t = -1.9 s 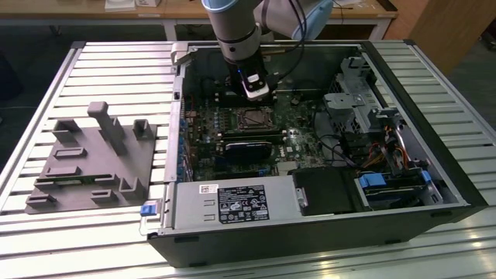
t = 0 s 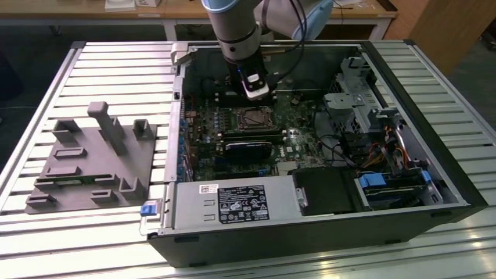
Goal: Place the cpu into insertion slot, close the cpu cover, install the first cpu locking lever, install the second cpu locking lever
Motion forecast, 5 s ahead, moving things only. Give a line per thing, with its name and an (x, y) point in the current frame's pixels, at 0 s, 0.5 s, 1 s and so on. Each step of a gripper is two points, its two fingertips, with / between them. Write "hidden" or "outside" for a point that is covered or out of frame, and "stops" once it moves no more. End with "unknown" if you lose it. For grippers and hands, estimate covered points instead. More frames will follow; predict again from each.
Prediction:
gripper: (256, 106)/(256, 106) (257, 104)/(257, 104) (257, 102)/(257, 102) (257, 102)/(257, 102) (255, 103)/(255, 103) (254, 105)/(254, 105) (254, 108)/(254, 108) (255, 110)/(255, 110) (255, 113)/(255, 113) (256, 115)/(256, 115) (256, 118)/(256, 118)

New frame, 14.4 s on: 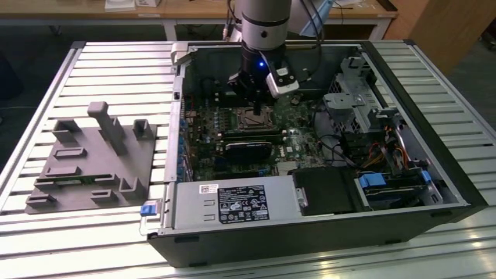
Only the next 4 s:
gripper: (257, 116)/(257, 116) (258, 119)/(257, 119) (258, 121)/(258, 121) (258, 123)/(258, 123) (258, 125)/(258, 125) (256, 125)/(256, 125) stops

